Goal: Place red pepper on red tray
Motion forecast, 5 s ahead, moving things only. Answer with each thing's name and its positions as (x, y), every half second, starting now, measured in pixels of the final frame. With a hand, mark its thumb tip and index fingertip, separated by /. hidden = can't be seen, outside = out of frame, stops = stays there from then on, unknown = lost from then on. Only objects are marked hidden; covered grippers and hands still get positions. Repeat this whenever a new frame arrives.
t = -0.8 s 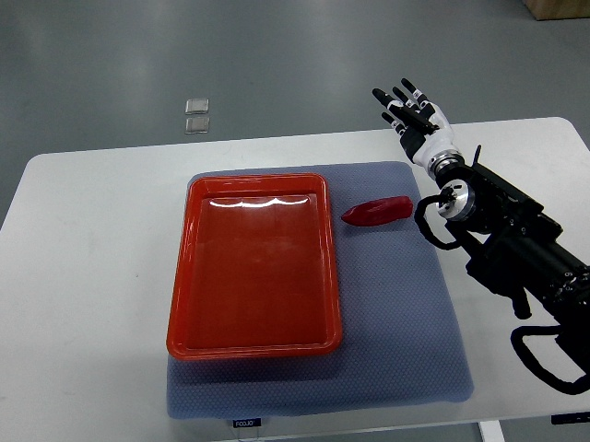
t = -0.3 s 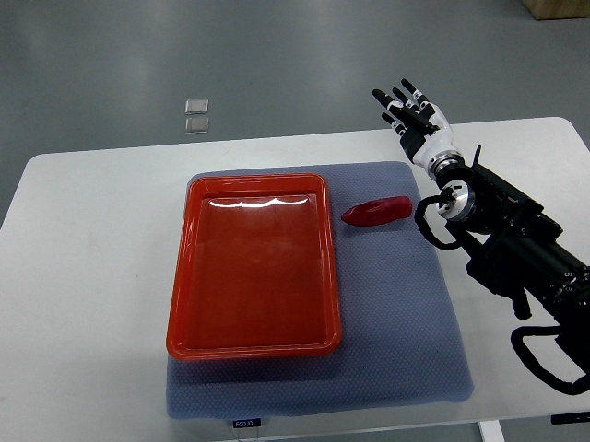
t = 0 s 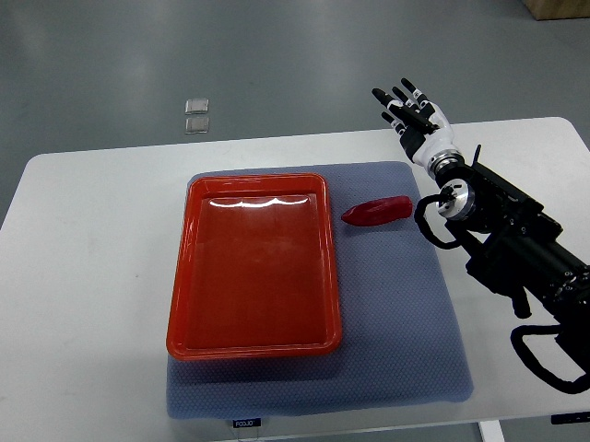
red pepper: (378, 211) (378, 211) (378, 211) (378, 211) (378, 211) (378, 211) (378, 211) (378, 211) (378, 211) (377, 211) (369, 189)
black and white robot hand: (390, 106)/(374, 91) (388, 99)/(372, 84) (384, 91)/(368, 76) (366, 89)/(348, 75) (360, 118)/(339, 95) (370, 167)/(344, 126) (398, 205)/(366, 158) (404, 212)/(365, 170) (395, 221)/(360, 187) (389, 220)/(363, 197) (384, 194)/(362, 177)

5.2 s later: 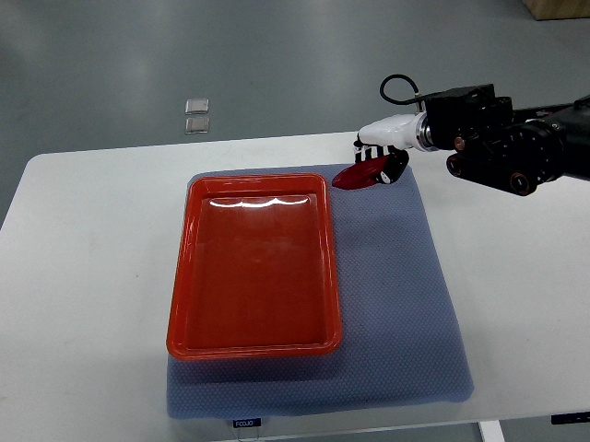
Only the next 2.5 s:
red pepper: (364, 173) (266, 180) (253, 225) (246, 231) (232, 224) (235, 224)
black and white robot hand: (381, 179)/(358, 161) (283, 186)/(259, 168) (271, 228)/(246, 211) (271, 241)/(239, 212) (257, 229)/(217, 177) (238, 205)/(209, 146)

